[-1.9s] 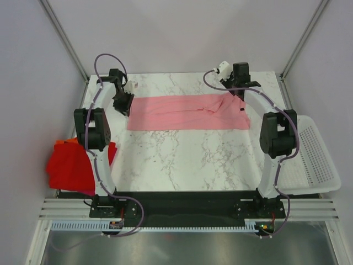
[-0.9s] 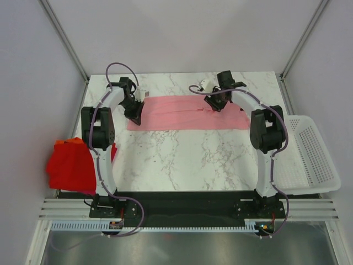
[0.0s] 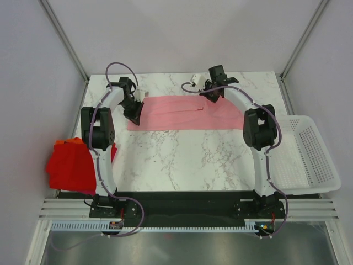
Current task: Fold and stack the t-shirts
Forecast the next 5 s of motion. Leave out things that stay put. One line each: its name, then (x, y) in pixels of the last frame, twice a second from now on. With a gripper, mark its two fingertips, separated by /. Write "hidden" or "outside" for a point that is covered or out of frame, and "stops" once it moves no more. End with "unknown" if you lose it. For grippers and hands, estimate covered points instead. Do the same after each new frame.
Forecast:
pink t-shirt: (189, 113) (189, 113) (189, 113) (189, 113) (189, 113) (186, 121) (182, 128) (179, 131) stops
robot's left gripper: (138, 124)/(139, 124) (130, 120)/(133, 124) (131, 128)/(133, 131) (131, 125)/(133, 129) (132, 128)/(133, 130) (133, 150)/(133, 150) (140, 169)/(140, 169) (169, 185)/(169, 187) (176, 146)/(177, 149) (159, 157)/(160, 159) (162, 164)/(164, 165)
robot's right gripper: (209, 99)/(209, 99) (209, 92)/(212, 87) (214, 95)/(217, 90) (215, 99)/(218, 94) (215, 100)/(219, 95) (224, 106)/(227, 102) (220, 107)/(222, 104) (200, 89)/(205, 83) (211, 76)/(219, 70) (202, 109)/(208, 105) (198, 103)/(204, 99)

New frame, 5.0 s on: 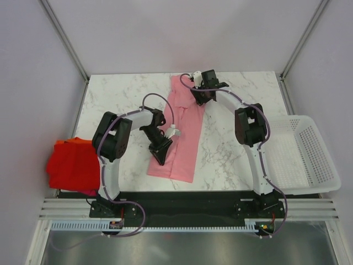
pink t-shirt: (179, 130) (183, 130) (183, 130) (183, 130) (183, 130) (183, 130) (183, 122) (184, 113) (184, 110) stops
robot's left gripper: (162, 164)/(164, 165) (171, 169)/(173, 170) (155, 131)/(158, 132) (151, 168)/(160, 165) (153, 176)/(160, 172) (160, 177)/(164, 175) (164, 169)/(164, 169) (166, 124)/(166, 124) (169, 120)/(169, 120) (161, 121)/(168, 119) (155, 137)/(163, 132)
robot's right gripper: (198, 103)/(204, 99) (194, 101)/(201, 96) (209, 103)/(217, 100) (207, 162)/(214, 164) (206, 174)/(213, 177) (201, 175)/(207, 177) (203, 173)/(203, 173) (200, 131)/(200, 131) (201, 119)/(201, 119) (198, 114)/(204, 114) (208, 139)/(214, 141)

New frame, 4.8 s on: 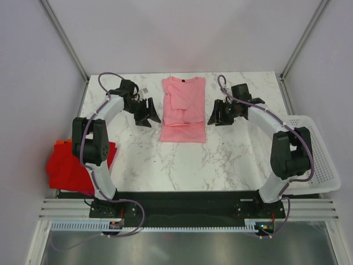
pink t-shirt: (184, 110) (184, 110) (184, 110) (184, 109) (185, 111) (187, 108) (188, 103) (188, 103) (190, 105) (181, 121) (155, 149)
robot's left gripper: (152, 126)/(161, 122) (157, 143)/(164, 138) (160, 142)/(166, 139) (164, 140)/(164, 140) (163, 137)/(163, 137) (166, 113)/(166, 113) (157, 94)/(167, 92) (160, 110)/(169, 106) (174, 104)/(175, 104) (170, 118)/(170, 118) (142, 148)/(142, 148)
robot's right gripper: (208, 124)/(215, 125) (204, 139)/(210, 142) (200, 140)/(205, 142) (202, 140)/(202, 140) (208, 133)/(208, 133) (206, 112)/(206, 112) (202, 85)/(209, 85) (196, 103)/(202, 102) (196, 110)/(202, 109) (208, 104)/(215, 101) (216, 113)/(223, 110)

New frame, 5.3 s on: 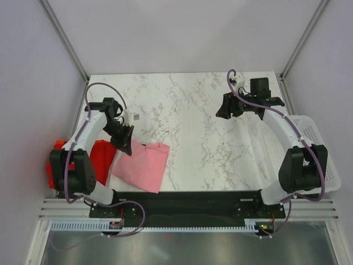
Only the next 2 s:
pink t-shirt: (142, 166) (119, 165) (102, 161) (88, 159) (83, 160)
robot's left gripper: (130, 154)/(130, 154) (109, 157)/(109, 157) (85, 149)/(85, 149) (67, 149)/(67, 149) (58, 154)/(58, 154)

